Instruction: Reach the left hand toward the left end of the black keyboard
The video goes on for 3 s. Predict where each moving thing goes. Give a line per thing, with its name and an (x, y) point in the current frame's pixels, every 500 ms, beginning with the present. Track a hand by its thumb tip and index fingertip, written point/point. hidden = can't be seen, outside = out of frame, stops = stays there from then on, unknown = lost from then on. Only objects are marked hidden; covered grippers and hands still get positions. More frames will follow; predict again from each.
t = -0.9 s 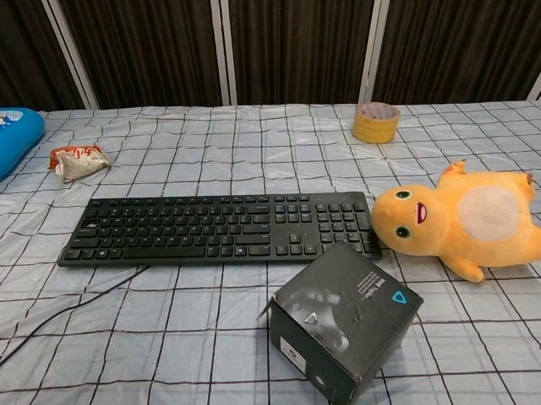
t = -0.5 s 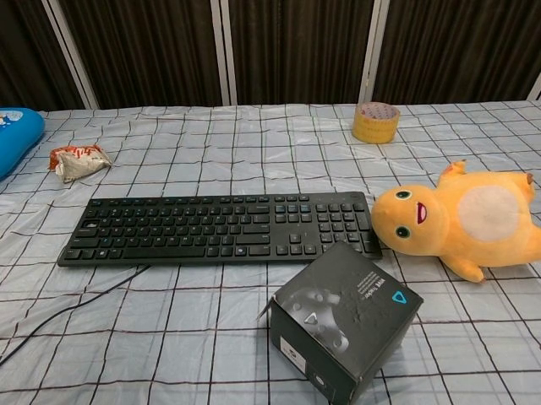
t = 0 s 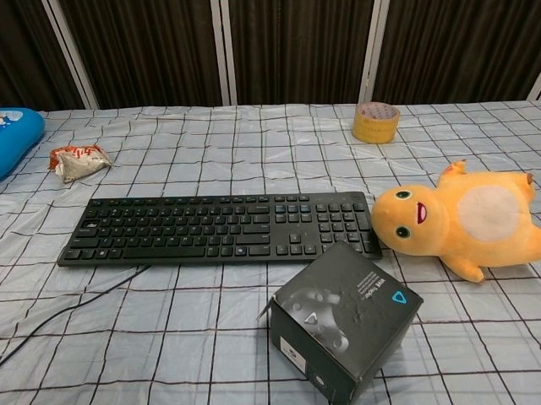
left robot hand: outside (0, 211)/(11, 181) (0, 245)/(48, 223) (14, 252)/(72, 234) (27, 258)/(89, 244) (34, 261)/(94, 247) (38, 218)/(93, 202)

